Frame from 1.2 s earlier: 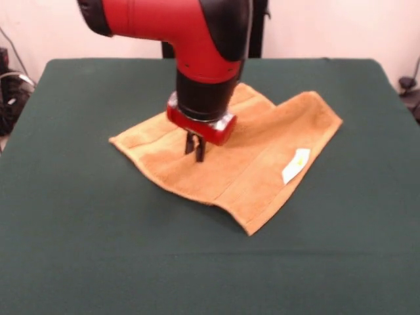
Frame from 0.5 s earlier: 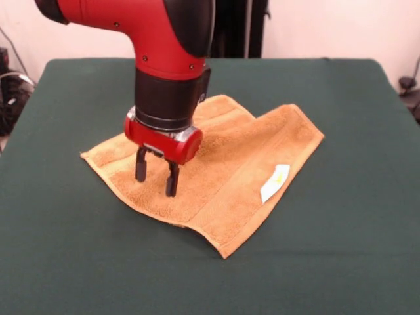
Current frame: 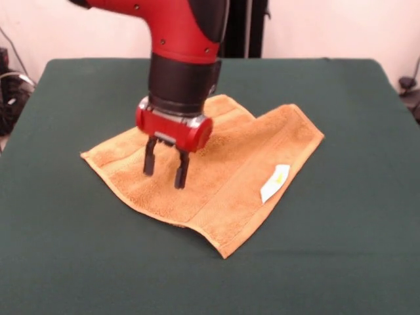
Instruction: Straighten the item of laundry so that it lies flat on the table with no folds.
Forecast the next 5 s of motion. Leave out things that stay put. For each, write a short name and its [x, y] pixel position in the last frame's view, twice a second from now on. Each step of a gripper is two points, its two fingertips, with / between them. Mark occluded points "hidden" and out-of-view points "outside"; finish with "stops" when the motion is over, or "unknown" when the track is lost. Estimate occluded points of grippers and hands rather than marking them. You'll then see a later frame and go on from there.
orange towel: [209, 169] [209, 169] [209, 169] [209, 169] [209, 169] [209, 169] [209, 169] [209, 169] [208, 168] [208, 167] [202, 160]
gripper: [173, 190]/[150, 180] [185, 146]/[165, 135] [143, 123]/[128, 112] [154, 108]/[138, 96] [188, 97]/[172, 86] [174, 125]/[161, 114] [174, 126]/[162, 116] [169, 123]/[169, 123] [169, 123]/[169, 122] [168, 120]/[168, 120] [165, 106]/[165, 106]

